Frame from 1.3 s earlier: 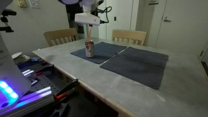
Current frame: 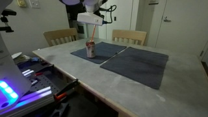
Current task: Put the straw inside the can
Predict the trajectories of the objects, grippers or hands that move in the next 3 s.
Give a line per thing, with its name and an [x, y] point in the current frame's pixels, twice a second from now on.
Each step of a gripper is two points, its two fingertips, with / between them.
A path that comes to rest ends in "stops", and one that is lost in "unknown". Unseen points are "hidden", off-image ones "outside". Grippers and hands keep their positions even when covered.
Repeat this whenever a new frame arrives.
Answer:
orange straw: [93, 35] [95, 35] [97, 35] stops
gripper: [97, 23]/[96, 23] [98, 24]/[97, 24] [101, 25]/[95, 23] [103, 24]/[92, 22] [103, 23]/[92, 21] [101, 17]/[89, 18] [96, 21]/[84, 23]

